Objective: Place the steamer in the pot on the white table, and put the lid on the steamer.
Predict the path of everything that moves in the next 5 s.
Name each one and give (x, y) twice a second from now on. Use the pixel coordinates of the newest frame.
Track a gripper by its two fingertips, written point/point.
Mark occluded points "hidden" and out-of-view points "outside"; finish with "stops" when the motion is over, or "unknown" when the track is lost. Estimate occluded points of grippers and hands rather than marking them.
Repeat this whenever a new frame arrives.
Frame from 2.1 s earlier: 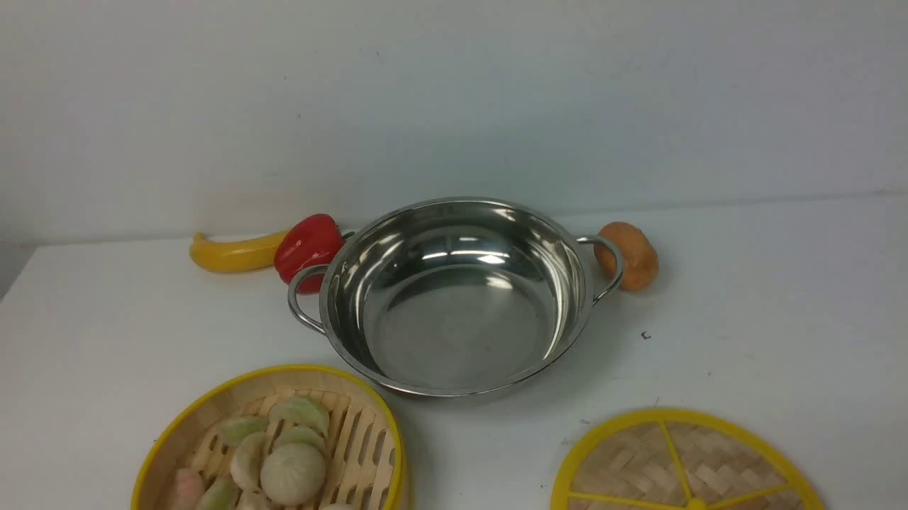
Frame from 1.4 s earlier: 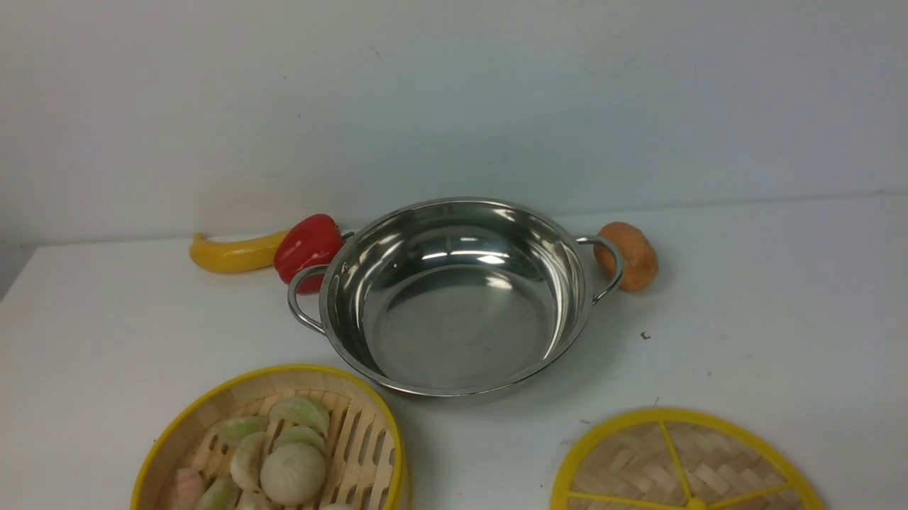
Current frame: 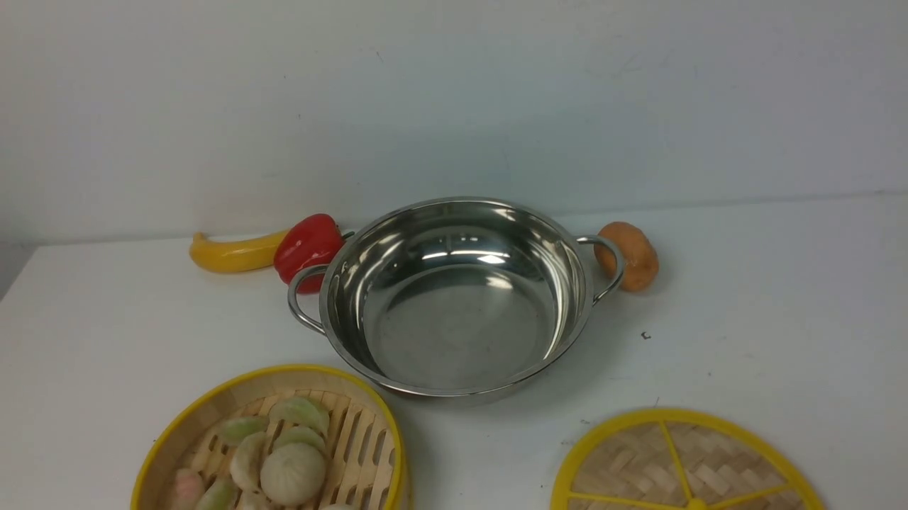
bamboo steamer with dumplings: (270, 486) (270, 486) (270, 486) (270, 486) (266, 484) (263, 483) (193, 454) (324, 251) (423, 246) (443, 272) (451, 288)
robot's left gripper: outside outside outside/(53, 459) (109, 462)/(151, 456) (129, 461)/(167, 453) (154, 481)/(157, 481) (27, 440)/(31, 440) (225, 210)/(229, 210) (359, 198)/(362, 198) (361, 232)/(363, 232) (371, 258)/(374, 258)

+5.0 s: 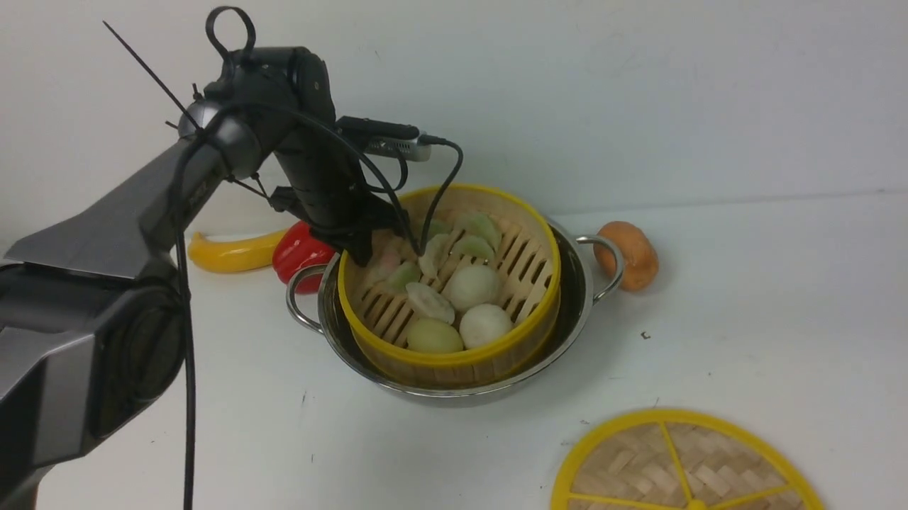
yellow-rimmed woven lid: (691, 509) (691, 509) (691, 509) (691, 509) (691, 509) (691, 509) (696, 503) (709, 488) (574, 299) (471, 242) (458, 265)
robot's left gripper: (369, 254)/(372, 254) (387, 266)/(390, 266) (375, 262)/(399, 267) (365, 143)/(393, 148) outside outside (12, 414)/(12, 414) (10, 398)/(10, 398) (33, 422)/(33, 422) (26, 420)/(27, 420) (25, 419)/(25, 419)
robot's right gripper: outside outside outside outside (726, 457)/(751, 446) (698, 470)/(725, 457) (686, 503)/(713, 492) (699, 506)/(714, 499) (573, 214)/(589, 208) (442, 215)/(455, 208) (442, 242)/(454, 235)

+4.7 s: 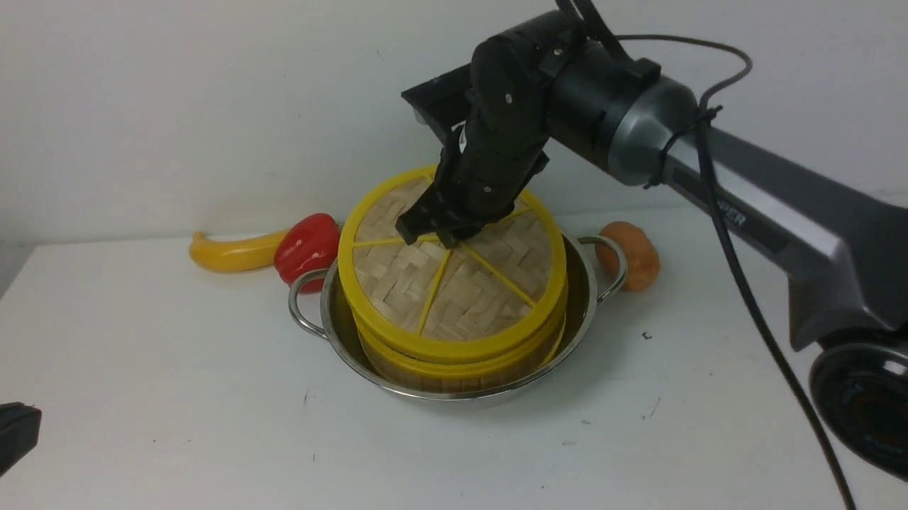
yellow-rimmed woven lid: (453, 265) (463, 265) (474, 265) (477, 281) (471, 286) (463, 276) (458, 283) stops
robot's right gripper: (444, 241)/(457, 233) (438, 218)/(450, 211) (473, 211)/(486, 203) (467, 260)/(479, 251) (462, 265)/(473, 257) (454, 252)/(466, 244) (448, 256)/(459, 247) (443, 251)/(454, 242) (440, 256)/(451, 247) (436, 254)/(450, 243) (439, 210)/(493, 171)

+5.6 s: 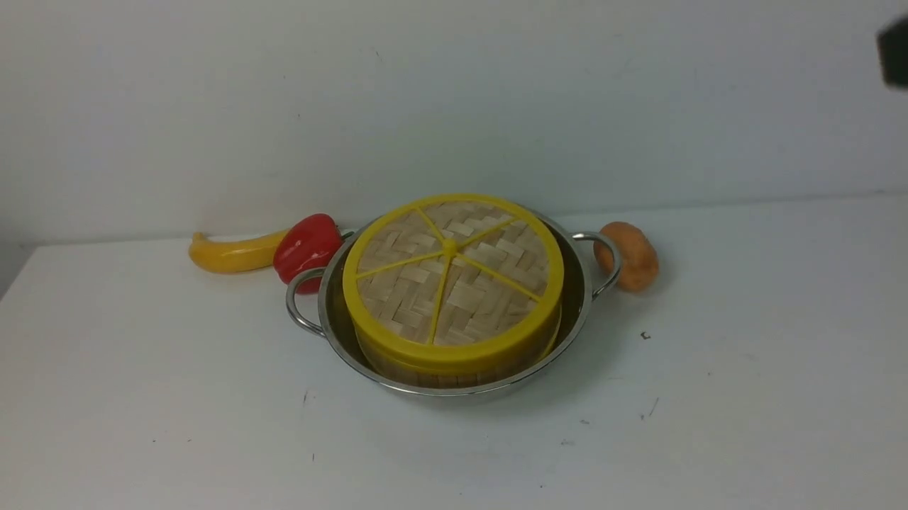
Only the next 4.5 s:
robot's left gripper: outside outside outside outside outside outside outside outside/(50, 509) stops
robot's right gripper: outside (907, 359)/(907, 358) outside outside outside outside stops

